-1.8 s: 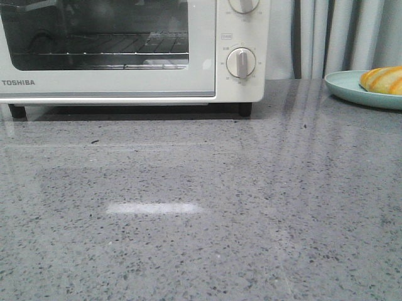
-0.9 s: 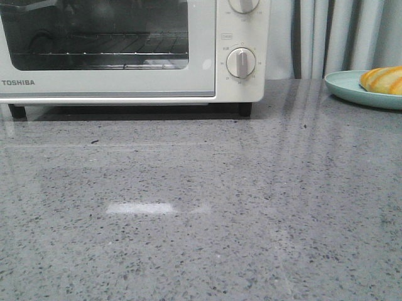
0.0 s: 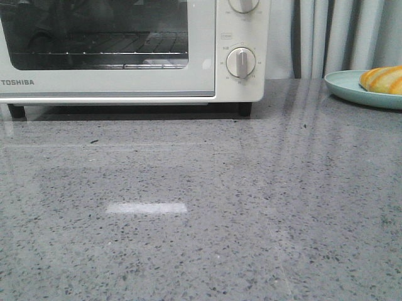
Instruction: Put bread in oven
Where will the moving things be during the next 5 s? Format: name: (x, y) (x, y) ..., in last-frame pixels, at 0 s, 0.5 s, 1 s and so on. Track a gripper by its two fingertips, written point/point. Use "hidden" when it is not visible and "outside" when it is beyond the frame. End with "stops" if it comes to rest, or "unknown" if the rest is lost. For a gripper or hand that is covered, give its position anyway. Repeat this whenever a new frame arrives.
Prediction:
oven door with glass window: (106, 46) (106, 46) (106, 46) (106, 46) (106, 55) (106, 77) (106, 110) (107, 127) stops
left gripper: outside outside outside outside outside (59, 80)/(55, 100) (53, 101)/(48, 120) (51, 117)/(44, 136) outside outside outside

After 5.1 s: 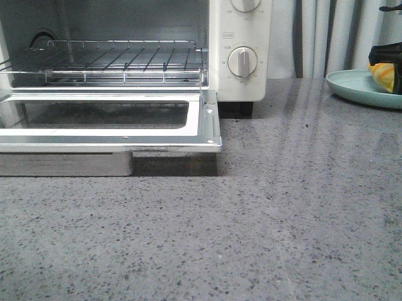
golden croissant bread: (389, 76) hidden hidden hidden hidden hidden (70, 14) (81, 18) (82, 33) (74, 45) (74, 45)
right gripper: (372, 64)/(397, 93) outside outside outside outside outside (61, 12)/(108, 48) (74, 22)/(121, 54) (94, 43)/(149, 48) (111, 34)/(171, 30) outside

